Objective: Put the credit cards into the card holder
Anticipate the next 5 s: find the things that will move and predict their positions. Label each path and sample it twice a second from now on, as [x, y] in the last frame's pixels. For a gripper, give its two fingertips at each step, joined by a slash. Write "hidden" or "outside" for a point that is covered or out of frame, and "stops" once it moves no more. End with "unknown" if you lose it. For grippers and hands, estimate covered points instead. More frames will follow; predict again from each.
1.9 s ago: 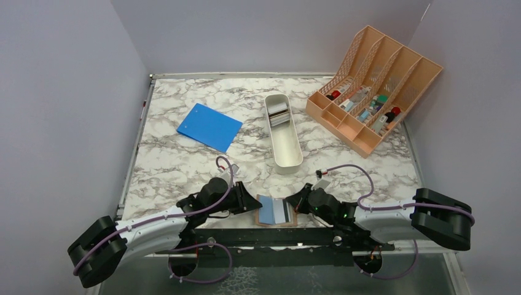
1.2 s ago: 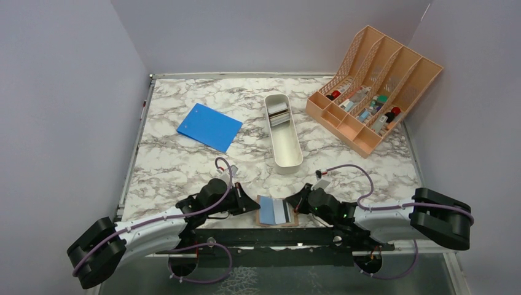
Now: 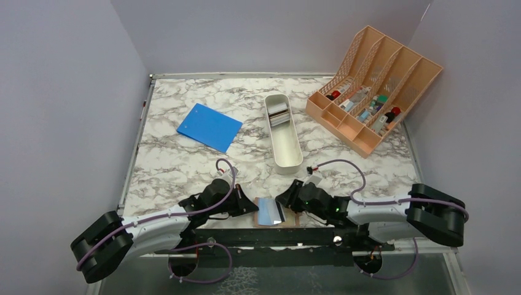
robot's left gripper: [258, 208]/[258, 208] [258, 207]/[258, 207] [258, 207]/[258, 207] [258, 207]/[258, 207] [258, 207]/[258, 207] [258, 207]/[258, 207] [259, 206]/[259, 206] [260, 205]/[260, 205] [265, 202]/[266, 201] [267, 204]/[269, 203] [270, 204]/[270, 204]
robot's right gripper: [276, 197]/[283, 199] [275, 204]/[283, 205] [271, 209]/[277, 210] [268, 208]/[275, 209] [270, 208]/[278, 210] [270, 208]/[274, 209] [272, 209]/[274, 209] [274, 206]/[278, 206] [283, 207]/[285, 207] stops

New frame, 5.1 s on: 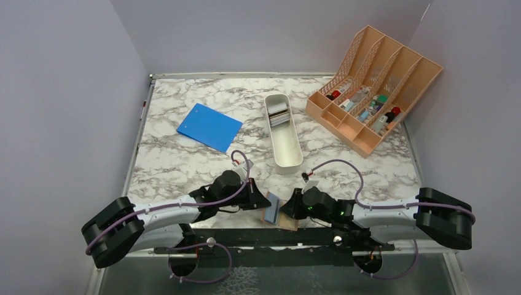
robot's right gripper: [281, 208]/[282, 208] [280, 208]/[282, 208] [280, 208]/[282, 208] [280, 208]/[282, 208] [279, 208]/[283, 208] [281, 208]/[286, 209] [286, 209]/[289, 210] [280, 208]/[282, 208] [279, 208]/[281, 208] [280, 208]/[283, 208] [286, 204]/[293, 205]

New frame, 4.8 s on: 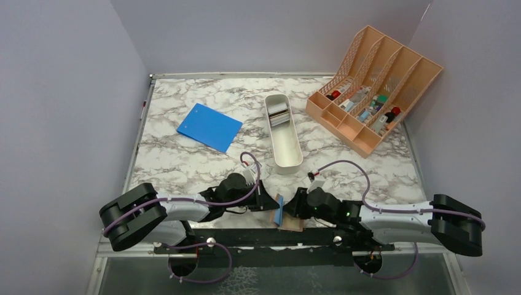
tan card holder with blue sleeves: [287, 214] [288, 216] [289, 216] [287, 215] [282, 211] [280, 208] [278, 207] [276, 206] [274, 206] stops
robot's left gripper: [279, 205]/[279, 205] [277, 207]/[277, 207] [278, 207]/[278, 207] [275, 201]/[275, 201] [266, 198]/[266, 198] [276, 200]/[276, 200] [264, 196]/[264, 196] [263, 198]/[263, 198] [260, 198]/[260, 198] stops
robot's right gripper: [283, 207]/[288, 207] [289, 205]/[294, 206] [289, 206]/[293, 206] [287, 202]/[293, 202] [292, 207]/[296, 207] [288, 205]/[292, 205] [294, 202]/[303, 201] [286, 177]/[300, 171] [288, 139]/[300, 129] [281, 123]/[285, 107] [278, 128]/[279, 112]

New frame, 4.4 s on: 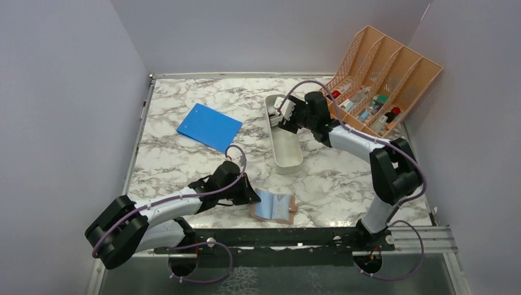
robot's right gripper: [282, 123]/[288, 107] [279, 128]/[280, 112] [278, 118]/[278, 105] [277, 119]/[277, 106] [276, 120]/[275, 107] [275, 117]/[275, 109] [275, 115]/[275, 110] [275, 113]/[275, 111] [276, 112]/[276, 110] [278, 110]/[277, 106] [279, 120]/[277, 106]

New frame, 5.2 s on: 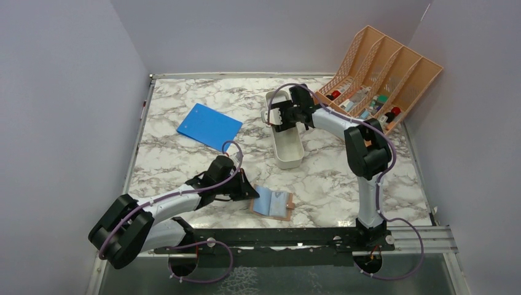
robot's right gripper: [279, 124]/[276, 110] [280, 123]/[277, 111] [276, 113]/[275, 105] [275, 114]/[274, 106] [274, 114]/[274, 106] [276, 112]/[275, 103] [277, 112]/[276, 105] [277, 110]/[276, 105] [277, 109]/[276, 106] [277, 108]/[277, 106] [279, 104]/[279, 104]

